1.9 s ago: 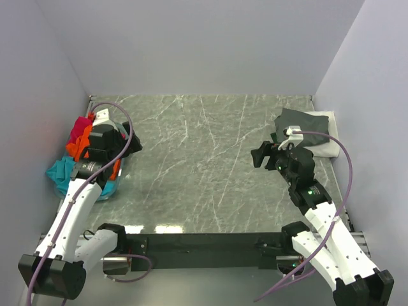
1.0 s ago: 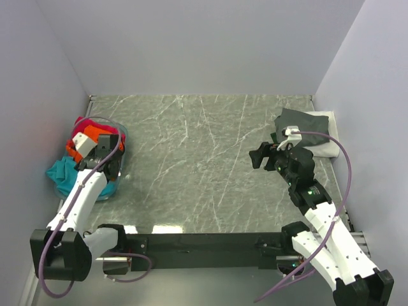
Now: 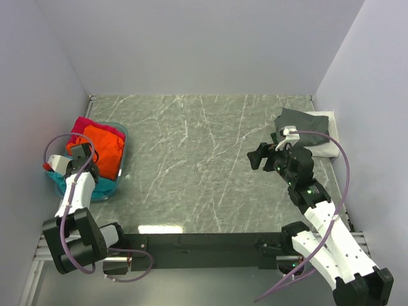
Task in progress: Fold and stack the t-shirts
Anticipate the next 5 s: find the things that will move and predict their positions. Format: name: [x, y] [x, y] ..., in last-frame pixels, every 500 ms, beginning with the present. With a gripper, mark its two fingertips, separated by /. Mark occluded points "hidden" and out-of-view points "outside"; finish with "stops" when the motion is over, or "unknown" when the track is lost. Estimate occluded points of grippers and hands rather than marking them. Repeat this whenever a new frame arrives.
teal t-shirt: [80, 180] [103, 148] [157, 123] [186, 162] [192, 171] [192, 171] [196, 166] [205, 161] [212, 167] stops
robot's left gripper: [87, 178]/[87, 178] [95, 121]/[95, 121] [148, 110]/[160, 110] [142, 154]/[160, 146] [143, 154]/[161, 147] [145, 156]/[164, 150] [143, 156]/[162, 149] [152, 147]/[172, 142] [178, 134]/[197, 131] [182, 127]/[198, 127] [189, 129]/[192, 130]
robot's right gripper: [248, 153]/[266, 151] [248, 153]/[266, 151] [248, 152]/[266, 151] [237, 154]/[253, 152] [210, 157]/[224, 156] [200, 159]/[212, 157] [210, 146]/[210, 146] [237, 161]/[237, 161] [234, 196]/[234, 196] [231, 200]/[231, 200] [230, 200]/[230, 200]

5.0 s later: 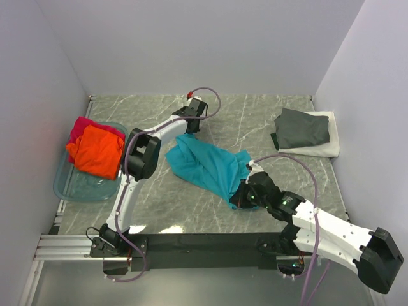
teal t-shirt: [211, 168] [209, 167] [203, 171] [206, 174] stops
robot's left gripper: [189, 129]/[191, 130] [179, 128]/[179, 128] [151, 127]/[151, 127] [151, 160]/[151, 160] [150, 165]/[150, 165] [150, 165]/[150, 165] [150, 167]/[150, 167] [150, 168]/[150, 168] [147, 170]/[147, 170] stops
robot's right gripper: [230, 200]/[230, 200] [232, 196]/[232, 196] [233, 205]/[233, 205] [225, 175]/[238, 174] [235, 161]/[248, 163] [231, 157]/[241, 158] [233, 159]/[236, 159] [233, 162]/[240, 162] [236, 154]/[244, 155] [231, 157]/[236, 158] [241, 150]/[241, 150]

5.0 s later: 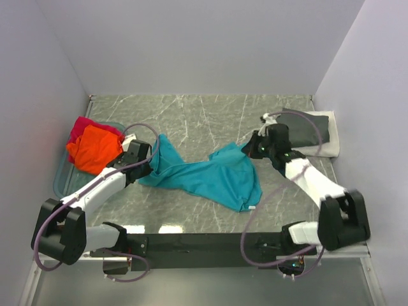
teal t-shirt: [207, 175] [207, 174] [208, 174] [208, 174] [209, 174] [208, 175] [208, 175] [208, 175] [208, 175] [209, 174] [212, 162]
robot's left gripper: [145, 170]/[146, 170] [143, 168]/[155, 163] [151, 167]/[157, 165] [146, 154]/[146, 154] [136, 187]/[148, 179] [140, 178]/[148, 172] [153, 193]/[161, 191] [140, 207]/[152, 198] [144, 205]/[152, 197] [146, 199]/[146, 199] [128, 148]/[128, 148]
robot's right gripper: [243, 149]/[243, 149] [257, 162]/[257, 162] [256, 171]/[256, 171] [256, 170]/[256, 170] [255, 170]/[255, 170] [254, 171]/[254, 171] [253, 171]/[253, 171] [251, 172]/[251, 172] [251, 172]/[251, 172] [251, 172]/[251, 172] [267, 129]/[267, 129]

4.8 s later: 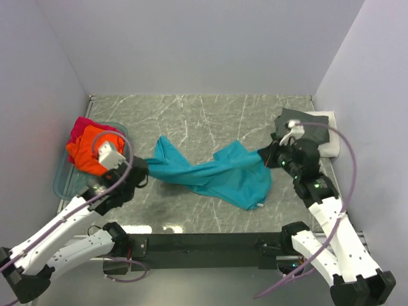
teal t-shirt: [215, 173] [205, 140] [226, 150] [221, 134] [216, 117] [217, 121] [219, 155] [211, 179] [204, 178] stops
robot's left gripper: [140, 167]/[140, 167] [114, 117]/[114, 117] [99, 107]/[99, 107] [148, 106]/[148, 106] [139, 84]/[139, 84] [128, 93]/[128, 93] [111, 99]/[111, 99] [149, 135]/[149, 135] [135, 120]/[154, 111] [158, 149]/[176, 144] [166, 149]/[183, 144]
robot's right gripper: [259, 150]/[259, 150] [284, 107]/[284, 107] [347, 129]/[347, 129] [290, 101]/[290, 101] [270, 74]/[270, 74] [288, 90]/[288, 90] [333, 97]/[333, 97] [253, 104]/[253, 104] [238, 107]/[252, 108] [235, 125]/[247, 126] [236, 139]/[247, 140]

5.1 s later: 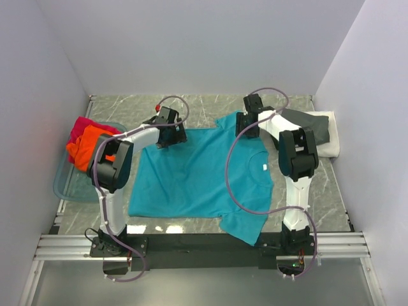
teal t-shirt: [203, 175] [199, 168] [198, 165] stops
robot's left gripper: [167, 146]/[184, 141] [167, 138]/[184, 133] [167, 135]/[184, 130] [140, 135]/[159, 124] [134, 183]/[148, 170] [129, 198]/[137, 183] [129, 202]/[134, 191] [132, 198]/[133, 195] [132, 195]/[132, 195] stops
robot's right gripper: [237, 137]/[248, 138] [241, 132]/[252, 132] [240, 126]/[252, 126] [236, 118]/[249, 119] [232, 145]/[245, 146] [233, 149]/[245, 150] [235, 154]/[247, 154] [236, 152]/[249, 152] [228, 176]/[240, 175] [230, 219]/[243, 218] [237, 235]/[251, 235]

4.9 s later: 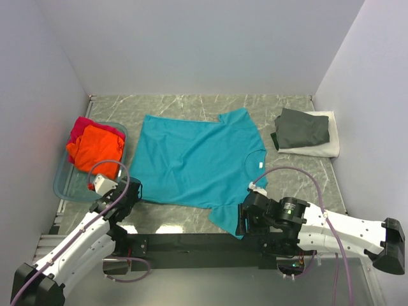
teal t-shirt: [198, 165] [198, 165] [198, 165] [198, 165] [198, 165] [199, 165] [199, 165] [201, 165] [204, 165] [206, 165] [205, 162]
robot's left gripper: [132, 194]/[132, 194] [132, 194]/[132, 194] [132, 194]/[132, 194] [132, 194]/[132, 194] [132, 193]/[132, 193] [132, 193]/[132, 193] [134, 194]/[134, 194] [138, 194]/[138, 194] [140, 186]/[140, 186] [145, 173]/[145, 173] [150, 155]/[150, 155]
robot's right gripper: [236, 233]/[250, 233] [239, 238]/[253, 239] [238, 238]/[251, 239] [236, 235]/[249, 237] [236, 236]/[242, 236] [242, 230]/[242, 230] [245, 226]/[245, 226] [251, 239]/[251, 239] [250, 215]/[250, 215] [252, 184]/[252, 184] [254, 172]/[254, 172]

